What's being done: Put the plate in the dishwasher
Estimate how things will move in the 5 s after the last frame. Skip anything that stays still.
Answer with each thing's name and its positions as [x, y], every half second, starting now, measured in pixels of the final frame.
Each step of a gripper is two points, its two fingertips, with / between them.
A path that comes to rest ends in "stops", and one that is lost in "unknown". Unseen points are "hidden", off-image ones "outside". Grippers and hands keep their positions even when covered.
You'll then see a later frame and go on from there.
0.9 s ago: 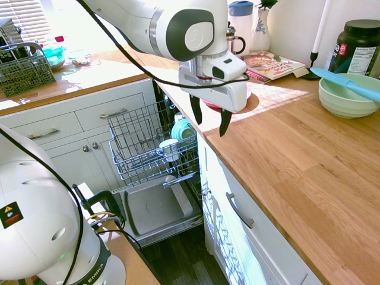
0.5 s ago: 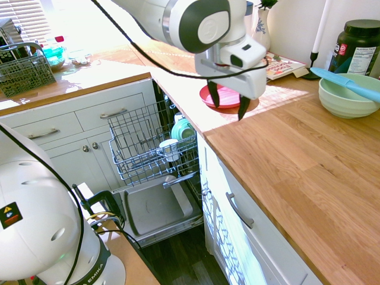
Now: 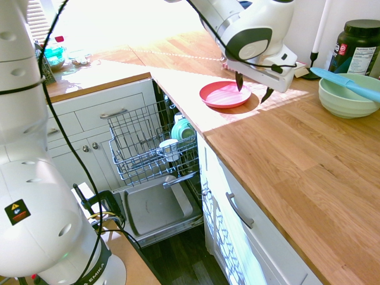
pink plate: [225, 94] [225, 94] [225, 94] [225, 94] [223, 94] [221, 95] [227, 91] [196, 63] [154, 104] [148, 114] [142, 125]
robot gripper: [240, 91]/[261, 103] [232, 88]/[253, 98] [231, 92]/[251, 100] [232, 97]/[248, 102] [236, 99]/[246, 102] [240, 100]/[244, 101] [251, 88]/[252, 89] [213, 48]/[215, 48] [158, 84]/[160, 84] [150, 96]/[153, 95] [142, 108]/[147, 107]

